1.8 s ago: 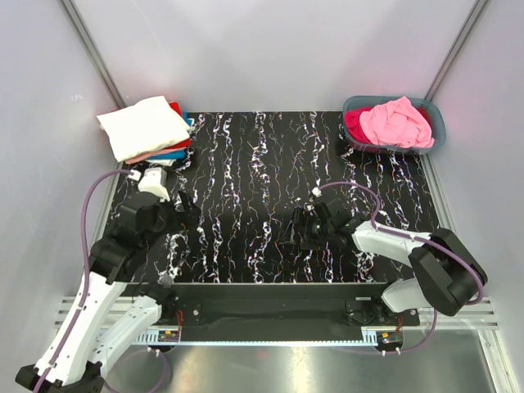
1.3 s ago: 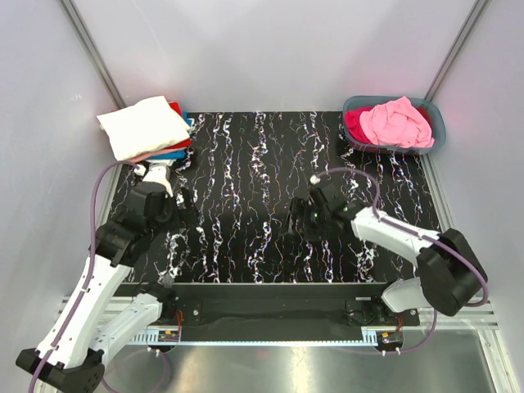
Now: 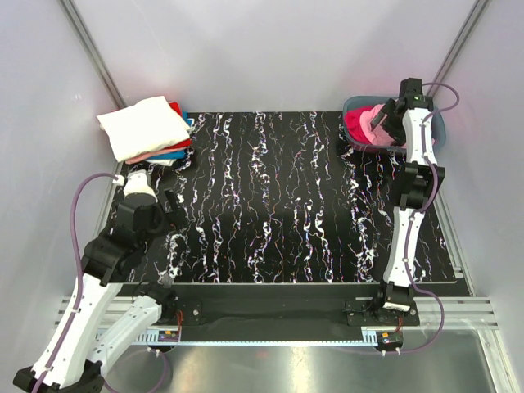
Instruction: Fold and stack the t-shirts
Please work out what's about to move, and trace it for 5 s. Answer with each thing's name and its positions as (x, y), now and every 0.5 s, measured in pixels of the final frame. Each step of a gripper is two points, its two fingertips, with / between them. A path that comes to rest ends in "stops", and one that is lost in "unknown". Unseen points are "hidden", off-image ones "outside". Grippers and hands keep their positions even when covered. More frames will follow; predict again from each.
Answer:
light pink t-shirt: (396, 124) (396, 124) (389, 124) (343, 161) (314, 185) (314, 185) (314, 185) (314, 185) (314, 185) (314, 185) (301, 185)
robot's left gripper: (152, 219)/(183, 211) (148, 220)/(179, 211) (144, 219)/(174, 208) (144, 219)/(174, 208) (169, 218)/(199, 213) (214, 217)/(239, 211) (244, 247)/(268, 249) (246, 254)/(263, 255) (250, 252)/(267, 252) (257, 251)/(263, 251) (241, 224)/(241, 224)
robot's right gripper: (373, 131)/(391, 144) (384, 136)/(384, 136) (388, 97)/(388, 97) (318, 122)/(331, 133) (331, 185)/(354, 198) (325, 229)/(346, 240) (321, 232)/(342, 246) (321, 232)/(341, 247) (320, 236)/(341, 250) (320, 237)/(341, 251) (320, 226)/(342, 240)

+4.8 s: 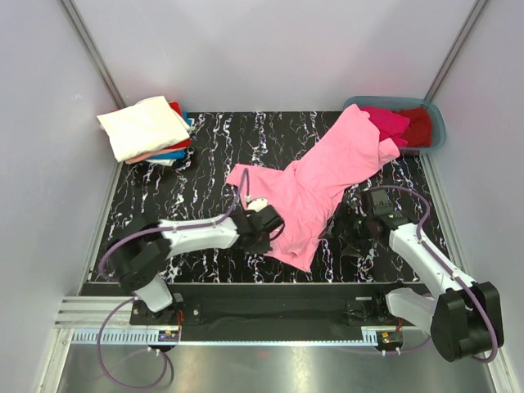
light pink t-shirt: (314, 185) (283, 186) (274, 186) (273, 187) (253, 233) (277, 240) (279, 241) (280, 241) (281, 239) (280, 240) (287, 228)
robot's left gripper: (263, 249)/(263, 249) (212, 225)/(212, 225) (203, 237)/(203, 237) (194, 238)/(194, 238) (155, 217)/(155, 217) (177, 216)/(177, 216) (195, 236)/(195, 236) (205, 243)/(205, 243) (205, 241)/(205, 241) (201, 231)/(201, 231) (186, 194)/(186, 194)
robot's right gripper: (320, 237)/(341, 251) (319, 217)/(342, 231) (319, 192)/(337, 203) (327, 189)/(327, 189) (347, 194)/(347, 194) (331, 169)/(349, 182) (345, 209)/(348, 212) (342, 204)/(348, 209) (348, 203)/(348, 203) (350, 200)/(350, 200) (371, 154)/(371, 154)

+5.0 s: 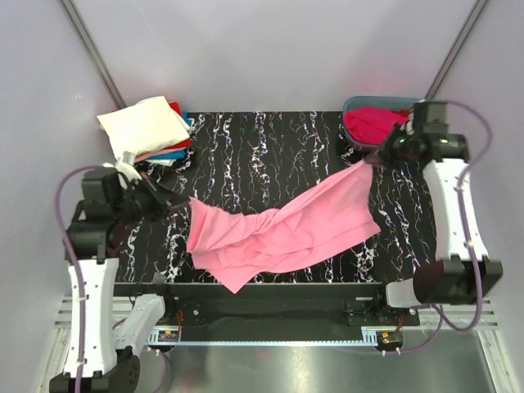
light pink t-shirt: (285, 231) (329, 182) (334, 204) (300, 210) (251, 251) (265, 243) (291, 222) (306, 218) (293, 212) (282, 193) (282, 193)
robot's left gripper: (188, 198)/(188, 198) (156, 161)/(156, 161) (208, 242)/(208, 242) (202, 229)/(202, 229) (101, 214)/(101, 214) (168, 138)/(168, 138) (122, 187)/(122, 187) (129, 178)/(129, 178) (181, 98)/(181, 98) (202, 141)/(225, 138) (181, 167)/(208, 159)
robot's right gripper: (366, 160)/(366, 160) (466, 113)/(466, 113) (381, 125)/(381, 125) (382, 132)/(382, 132) outside (418, 84)/(418, 84) (424, 139)/(424, 139) (468, 178)/(468, 178) (379, 123)/(379, 123) (364, 138)/(385, 151) (357, 166)/(381, 181)

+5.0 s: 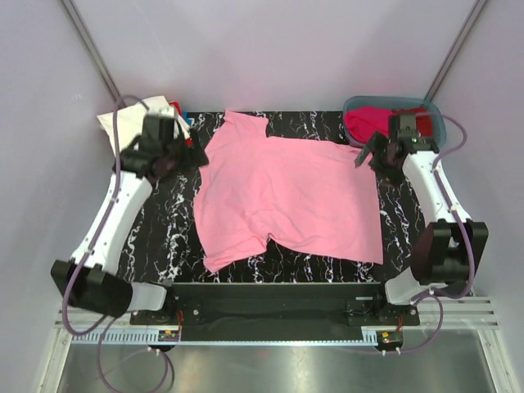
robot's left gripper: (181, 167)/(208, 160) (197, 260)/(215, 252) (199, 261)/(213, 255) (205, 259)/(209, 257) (202, 238)/(202, 238) (192, 244)/(192, 244) (191, 244)/(191, 244) (198, 242)/(198, 242) (199, 240)/(200, 240) (200, 240)/(200, 239) (192, 247)/(192, 246)
robot's right gripper: (357, 166)/(381, 182) (338, 203)/(361, 217) (338, 208)/(361, 222) (337, 211)/(361, 224) (339, 222)/(361, 237) (350, 222)/(370, 240) (363, 219)/(378, 242) (356, 246)/(369, 271) (365, 253)/(372, 263) (370, 252)/(370, 252) (365, 243)/(365, 243)

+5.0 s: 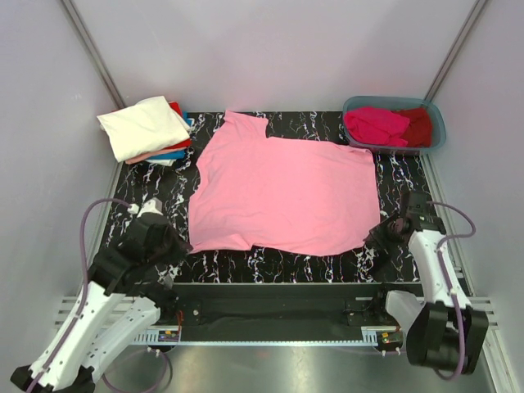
robot's left gripper: (190, 247)/(191, 247) (180, 253)/(181, 253) (191, 220)/(192, 220) (197, 179)/(197, 179) (205, 167)/(205, 167) (210, 158)/(210, 158) (191, 144)/(216, 144) (185, 230)/(209, 219) (183, 236)/(203, 220) (192, 230)/(198, 224) (190, 220)/(190, 220)
robot's right gripper: (365, 241)/(365, 241) (370, 241)/(370, 241) (367, 222)/(367, 222) (367, 213)/(367, 213) (373, 212)/(373, 212) (371, 216)/(371, 216) (379, 174)/(392, 196) (362, 218)/(375, 241) (368, 227)/(374, 239) (372, 233)/(372, 233) (378, 229)/(378, 229)

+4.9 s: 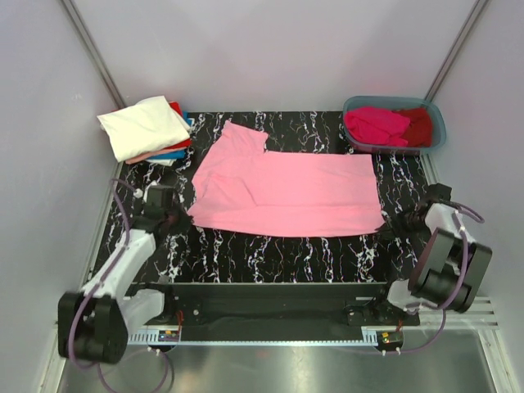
light pink t-shirt: (278, 188) (271, 204) (270, 219) stops
robot's left gripper: (191, 221)/(191, 221) (181, 238)/(181, 238) (155, 252)/(174, 235) (178, 218)/(198, 204) (197, 226)/(214, 215) (198, 222)/(216, 212) (192, 206)/(210, 196) (203, 138)/(218, 131) (199, 148)/(212, 142) (207, 151)/(218, 147) (215, 150)/(215, 150)
robot's right gripper: (377, 231)/(377, 231) (377, 235)/(377, 235) (379, 215)/(391, 242) (365, 174)/(380, 193) (358, 168)/(370, 179) (353, 170)/(362, 177) (355, 174)/(355, 174) (352, 188)/(352, 188) stops

